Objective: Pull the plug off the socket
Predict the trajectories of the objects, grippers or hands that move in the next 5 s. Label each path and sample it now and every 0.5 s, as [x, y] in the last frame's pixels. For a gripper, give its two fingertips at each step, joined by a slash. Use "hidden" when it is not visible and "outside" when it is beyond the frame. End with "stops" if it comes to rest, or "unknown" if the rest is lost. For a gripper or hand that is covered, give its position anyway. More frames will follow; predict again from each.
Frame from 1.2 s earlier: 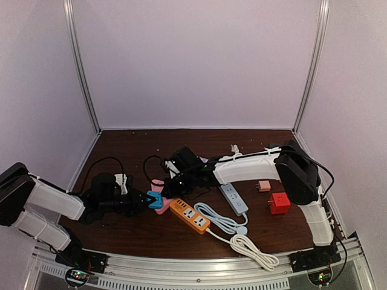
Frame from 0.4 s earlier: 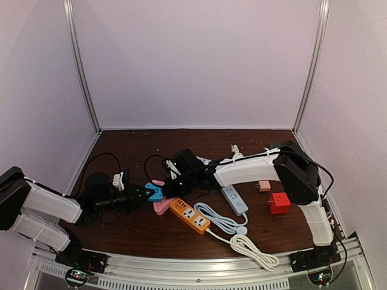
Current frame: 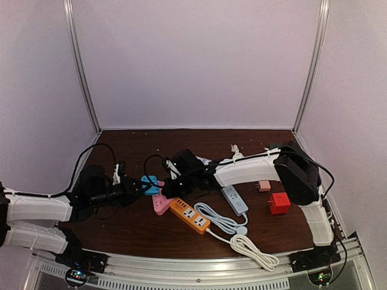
blue plug adapter: [150, 185] [133, 191] [127, 194] [132, 199] [134, 201] stops
robot's left gripper: [149, 187]/[150, 185] [131, 193]/[133, 192] [125, 196]/[128, 195] [129, 197]/[133, 197] [128, 197]/[138, 198] [127, 188]/[149, 190] [130, 170]/[153, 171] [120, 161]/[141, 158] [118, 151]/[138, 154] [100, 155]/[120, 157] [94, 150]/[115, 153]
robot's right gripper: [164, 192]/[164, 192] [167, 190]/[167, 190] [168, 182]/[170, 182] [182, 175]/[195, 173] [204, 170]/[224, 168] [211, 169]/[234, 167] [246, 151]/[268, 154] [276, 149]/[298, 153] [287, 151]/[308, 155] [298, 152]/[319, 156] [296, 153]/[317, 157]

